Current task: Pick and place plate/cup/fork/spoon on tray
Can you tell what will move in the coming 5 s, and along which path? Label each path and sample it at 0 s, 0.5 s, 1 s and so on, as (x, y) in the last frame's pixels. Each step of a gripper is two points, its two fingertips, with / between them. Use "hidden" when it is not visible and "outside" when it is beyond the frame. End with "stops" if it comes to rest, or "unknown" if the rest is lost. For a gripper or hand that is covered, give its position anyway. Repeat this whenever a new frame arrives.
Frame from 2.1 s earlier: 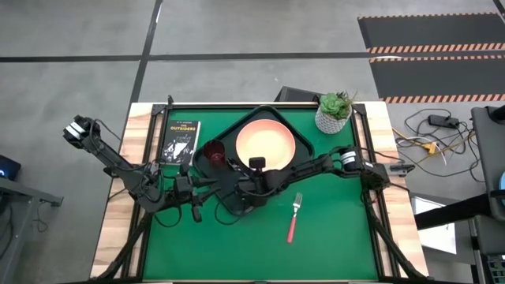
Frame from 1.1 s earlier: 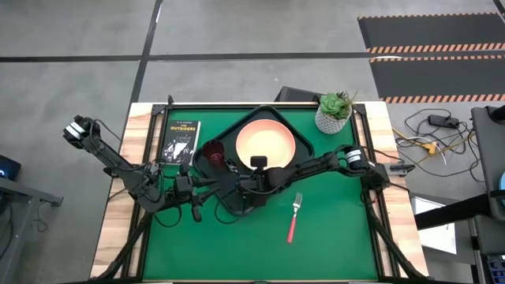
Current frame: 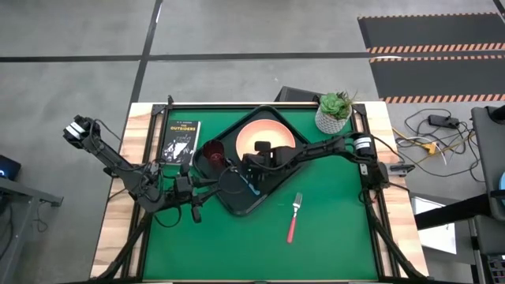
right gripper: (245, 164)/(244, 174) (243, 170)/(241, 179) (254, 181)/(252, 192) (261, 193)/(260, 204) (272, 203)/(271, 214) (281, 209)/(283, 218) (288, 213)/(294, 220) (289, 215)/(298, 221) stops

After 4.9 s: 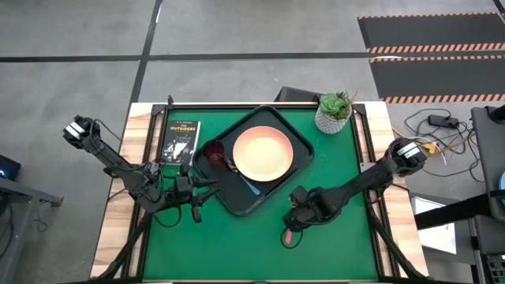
pink-handled fork: (294, 218) (297, 218) (301, 218) (299, 211) (287, 154) (289, 127) (292, 131) (291, 133) stops
right gripper: (292, 217)/(295, 219) (296, 218)/(298, 218) (299, 218)/(302, 217) (297, 212)/(300, 209) (286, 155)/(289, 153) (288, 129)/(291, 127) (291, 133)/(293, 130) (290, 135)/(292, 133) stops

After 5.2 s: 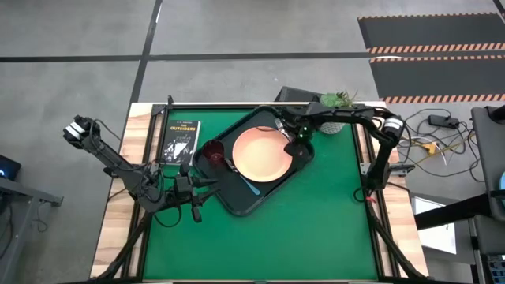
left gripper: (219, 181)/(220, 189) (219, 181)/(220, 189) (219, 181)/(220, 189) (219, 181)/(220, 189) (219, 181)/(220, 189) (219, 181)/(220, 189) (219, 181)/(220, 189) (219, 181)/(220, 189) (219, 181)/(220, 189) (219, 189)/(220, 196) (219, 197)/(219, 204)
right gripper: (288, 138)/(290, 136) (288, 137)/(290, 135) (289, 138)/(291, 135) (289, 138)/(291, 135) (288, 138)/(291, 135) (287, 139)/(292, 134) (286, 140)/(292, 133) (285, 144)/(289, 135) (277, 184)/(277, 177) (284, 185)/(284, 180) (290, 186)/(290, 183)

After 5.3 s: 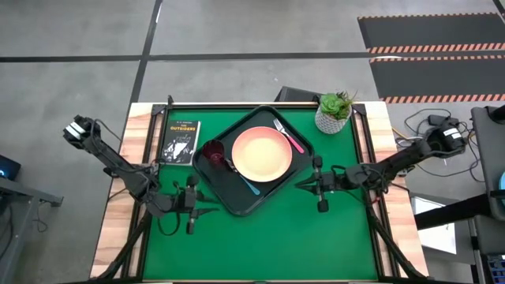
left gripper: (219, 202)/(219, 209) (214, 204)/(213, 205) (208, 182)/(208, 184) (205, 179)/(205, 181) (198, 172)/(198, 174) (192, 157)/(192, 159) (185, 144)/(186, 145) (190, 148)/(191, 149) (194, 157)/(195, 159) (196, 163)/(197, 164) (196, 162)/(197, 163)
right gripper: (294, 186)/(294, 185) (300, 185)/(300, 184) (300, 185)/(300, 184) (300, 185)/(300, 184) (303, 184)/(303, 182) (304, 183)/(304, 181) (304, 183)/(304, 181) (305, 182)/(305, 181) (305, 182)/(305, 181) (306, 177)/(306, 176) (310, 173)/(310, 171)

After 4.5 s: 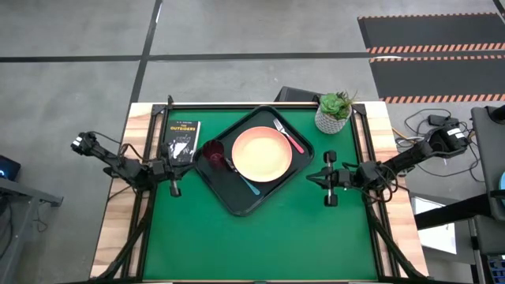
right gripper: (306, 177)/(306, 176) (310, 173)/(310, 171) (314, 170)/(314, 169) (320, 167)/(320, 166) (327, 166)/(327, 165) stops

